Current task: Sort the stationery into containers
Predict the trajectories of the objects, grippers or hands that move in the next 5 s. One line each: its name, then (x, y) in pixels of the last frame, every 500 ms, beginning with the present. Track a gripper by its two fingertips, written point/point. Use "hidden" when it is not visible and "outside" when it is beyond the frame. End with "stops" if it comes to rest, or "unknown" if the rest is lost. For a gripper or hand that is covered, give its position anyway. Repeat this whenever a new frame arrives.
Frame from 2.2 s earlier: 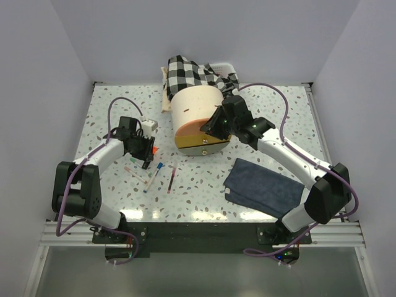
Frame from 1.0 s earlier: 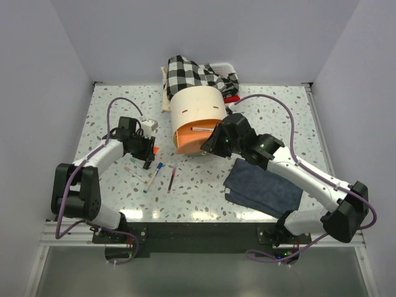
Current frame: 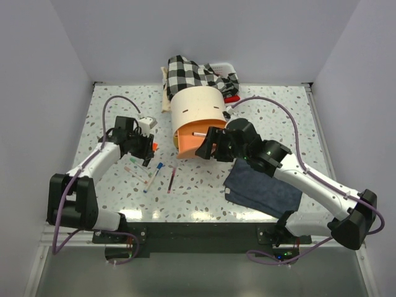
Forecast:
black highlighter with orange cap: (150, 155) (158, 122) (183, 116) (207, 132) (206, 137) (204, 140) stops
white marker with black cap: (209, 135) (209, 135) (209, 135) (209, 135) (209, 133) (210, 127) stops
robot's left gripper: (148, 153)/(153, 155) (144, 111)/(149, 114) (182, 101)/(184, 108) (208, 131)/(208, 138) (205, 128)/(206, 138) (161, 109)/(171, 130) (152, 164)/(154, 176) (157, 163)/(161, 170) (148, 162)/(155, 169) (151, 165)/(159, 171) (150, 166)/(157, 170)
robot's right gripper: (196, 153)/(211, 154) (203, 144)/(217, 135) (244, 135)/(263, 133) (252, 128)/(270, 129) (250, 131)/(267, 133) (244, 134)/(261, 135) (244, 130)/(261, 129) (244, 130)/(261, 129) (244, 132)/(260, 131) stops

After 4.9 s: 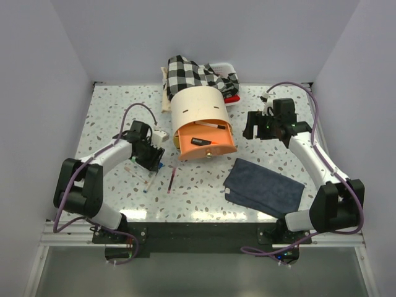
white marker with blue cap: (153, 178) (150, 176) (148, 145) (155, 105) (184, 106) (202, 122) hidden hidden hidden hidden hidden
white marker with peach cap: (136, 175) (131, 172) (126, 170) stops
robot's left gripper: (150, 166)/(157, 170) (152, 166)/(157, 169) (153, 162)/(155, 163) (157, 89)/(159, 91) (195, 97)/(196, 100) (214, 113)/(214, 116) (196, 83)/(206, 102) (122, 120)/(136, 127) (129, 153)/(137, 157) (134, 159)/(141, 162) (139, 162)/(140, 163)

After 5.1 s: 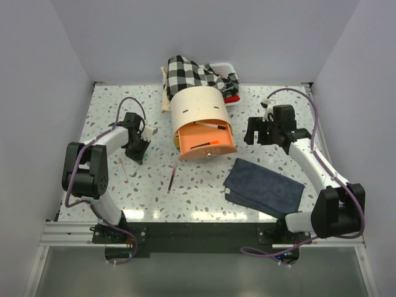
white marker with green cap: (140, 165) (151, 119) (176, 127) (201, 134) (204, 141) stops
white marker with peach cap: (123, 170) (123, 170) (123, 170) (123, 170) (123, 170) (123, 170) (123, 170) (122, 171) (133, 141) (173, 115) (200, 120)
robot's left gripper: (140, 162)/(141, 162) (153, 105)/(153, 105) (195, 105)/(195, 105) (206, 118)/(207, 125) (138, 93)/(151, 103) (109, 153)/(124, 156) (117, 166)/(127, 166) (121, 169)/(125, 170) (134, 153)/(134, 153) (177, 99)/(177, 100) (205, 120)/(205, 120)

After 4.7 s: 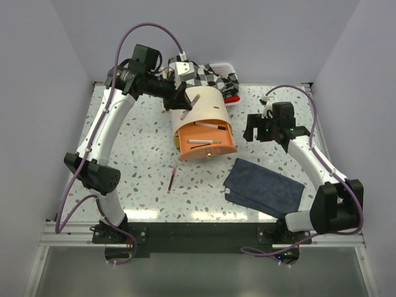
white marker with peach cap: (190, 107) (205, 127) (205, 143) stops
thin red pen: (171, 179) (171, 179) (171, 179) (171, 179) (171, 179) (171, 179) (170, 178) (167, 176) (162, 175) (157, 127) (181, 103)
robot's left gripper: (192, 106)/(192, 106) (207, 124)/(208, 128) (165, 104)/(179, 120) (149, 164)/(162, 166) (163, 171)/(171, 172) (165, 177)/(172, 178) (165, 175)/(170, 175) (164, 174)/(167, 174) (165, 172)/(165, 172) (149, 121)/(149, 121) (177, 99)/(177, 99)
robot's right gripper: (244, 135)/(261, 134) (246, 139)/(263, 138) (246, 141)/(263, 140) (246, 143)/(263, 142) (245, 146)/(262, 144) (245, 145)/(262, 143) (245, 145)/(262, 144) (245, 144)/(262, 143) (246, 143)/(263, 142) (245, 139)/(262, 137) (247, 139)/(264, 136)

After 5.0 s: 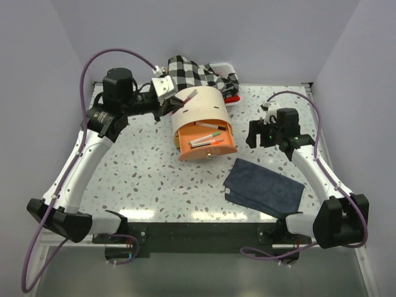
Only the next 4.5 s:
orange drawer: (207, 142) (207, 142) (207, 142) (205, 138) (203, 131) (202, 125) stops
white marker with green cap: (205, 138) (205, 138) (205, 138) (204, 136) (204, 127) hidden hidden hidden hidden hidden
white marker with peach cap: (205, 143) (205, 143) (205, 143) (205, 140) (204, 130) hidden hidden hidden hidden hidden
thin red pen: (184, 103) (202, 131) (207, 129) (206, 126) hidden hidden hidden hidden hidden hidden
robot's left gripper: (184, 104)/(184, 104) (200, 120)/(201, 129) (169, 91)/(180, 104) (139, 114)/(151, 117) (138, 125)/(149, 127) (139, 124)/(151, 126) (136, 122)/(153, 126) (132, 123)/(152, 128) (125, 126)/(146, 130) (123, 121)/(144, 125)
robot's right gripper: (247, 140)/(264, 137) (249, 142)/(265, 137) (236, 154)/(236, 154) (219, 155)/(219, 155) (210, 136)/(210, 136) (208, 130)/(208, 129) (207, 130)/(209, 127) (248, 131)/(269, 125) (271, 134)/(294, 133) (277, 134)/(300, 134)

